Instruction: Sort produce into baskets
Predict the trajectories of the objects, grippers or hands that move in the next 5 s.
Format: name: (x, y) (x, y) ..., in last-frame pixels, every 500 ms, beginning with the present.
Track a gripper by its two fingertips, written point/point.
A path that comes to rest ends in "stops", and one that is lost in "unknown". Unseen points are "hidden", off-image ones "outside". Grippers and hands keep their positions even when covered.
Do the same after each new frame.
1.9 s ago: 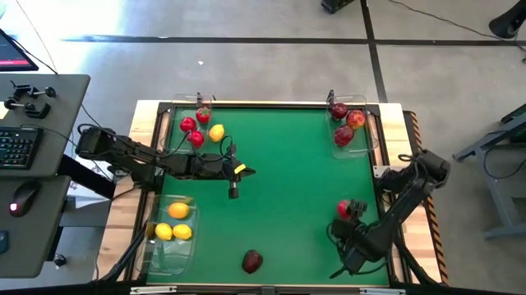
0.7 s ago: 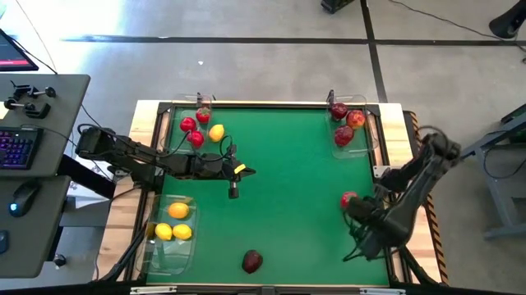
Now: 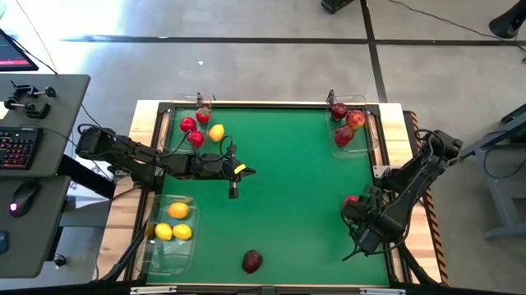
red tomato: (352, 204) (351, 203) (351, 201) (351, 200) (351, 199) (352, 196) (354, 189) hidden hidden hidden (364, 200)
robot's right gripper: (353, 211)/(356, 203) (352, 210)/(355, 202) (351, 207)/(356, 196) (349, 208)/(353, 199) (350, 208)/(355, 197) (353, 202)/(354, 200) (345, 199)/(345, 199) (351, 200)/(357, 193) (352, 200)/(362, 186) (350, 197)/(360, 183) (349, 202)/(359, 189)

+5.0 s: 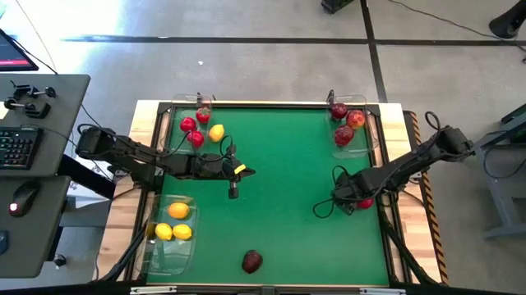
red tomato: (364, 200) (370, 201) (372, 204) (372, 206) hidden (372, 205) (368, 206) (364, 207) (345, 196) (316, 177) (292, 162)
robot's right gripper: (349, 202)/(359, 189) (349, 204)/(357, 190) (357, 208)/(365, 195) (360, 211)/(364, 197) (362, 215)/(364, 201) (369, 213)/(369, 196) (372, 214)/(369, 196) (368, 215)/(366, 200) (335, 209)/(336, 194) (293, 185)/(299, 171) (292, 167)/(294, 153)

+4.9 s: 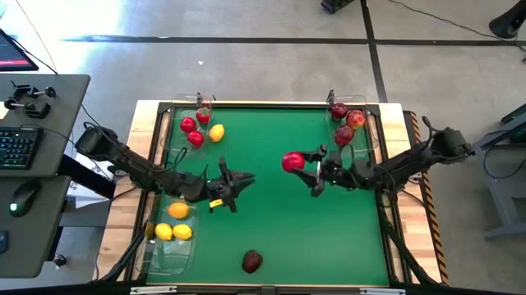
red tomato: (293, 162) (288, 162) (282, 162) (282, 165) (281, 167) (280, 168) (279, 168) (279, 166) (279, 166) (276, 168) (272, 171)
robot's left gripper: (254, 177)/(255, 180) (267, 171)/(270, 185) (270, 164)/(275, 176) (269, 169)/(275, 181) (271, 166)/(277, 179) (272, 164)/(278, 177) (272, 163)/(278, 175) (273, 159)/(279, 171) (270, 163)/(276, 174) (271, 159)/(278, 172) (272, 157)/(280, 171)
robot's right gripper: (293, 168)/(295, 154) (283, 168)/(284, 154) (284, 168)/(284, 154) (284, 170)/(283, 156) (283, 173)/(282, 158) (281, 173)/(279, 159) (281, 174)/(279, 160) (281, 173)/(279, 159) (280, 176)/(278, 161) (280, 175)/(279, 160) (277, 178)/(274, 164)

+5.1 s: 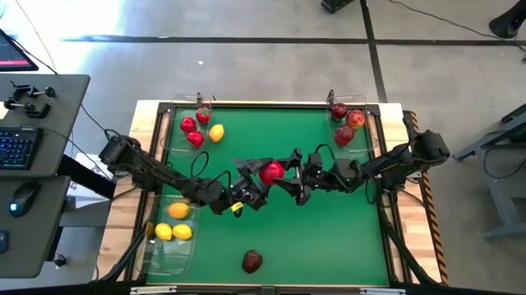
red tomato: (271, 172) (266, 169) (248, 150) (210, 127) (186, 127) (180, 130) (178, 132) (178, 132) (179, 131) (180, 132) (184, 134)
robot's left gripper: (272, 157)/(280, 170) (269, 157)/(275, 168) (248, 137)/(256, 149) (209, 115)/(219, 128) (182, 126)/(192, 135) (172, 129)/(182, 137) (171, 130)/(180, 139) (171, 129)/(180, 140) (174, 129)/(183, 139) (176, 133)/(185, 143) (177, 133)/(186, 143)
robot's right gripper: (274, 181)/(272, 166) (272, 181)/(271, 164) (274, 175)/(277, 157) (275, 167)/(280, 151) stops

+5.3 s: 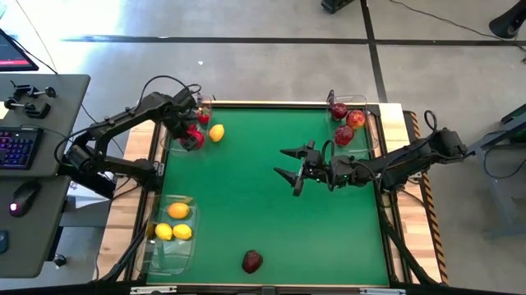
robot's left gripper: (184, 139)/(192, 148) (185, 139)/(193, 148) (180, 137)/(188, 146) (175, 132)/(186, 147) (177, 133)/(186, 148) (204, 136)/(208, 145) (225, 149)/(225, 150) (227, 147)/(230, 154) (219, 133)/(225, 146) (214, 128)/(221, 141) (213, 128)/(221, 140)

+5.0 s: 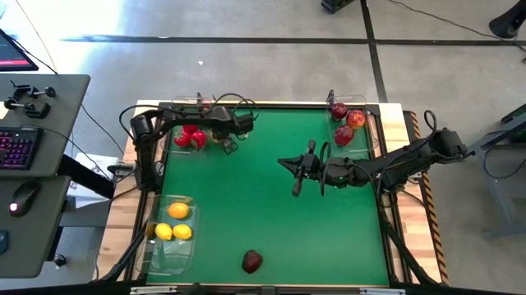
yellow lemon: (217, 134) (218, 135) hidden hidden hidden hidden hidden hidden (167, 220) stops
robot's left gripper: (213, 128)/(221, 140) (215, 131)/(222, 142) (232, 135)/(235, 146) (226, 161)/(227, 174) (195, 193)/(194, 208) (169, 220)/(169, 235) (167, 230)/(168, 245) (165, 226)/(167, 240) (161, 229)/(162, 243) (165, 228)/(166, 246) (177, 227)/(177, 246)

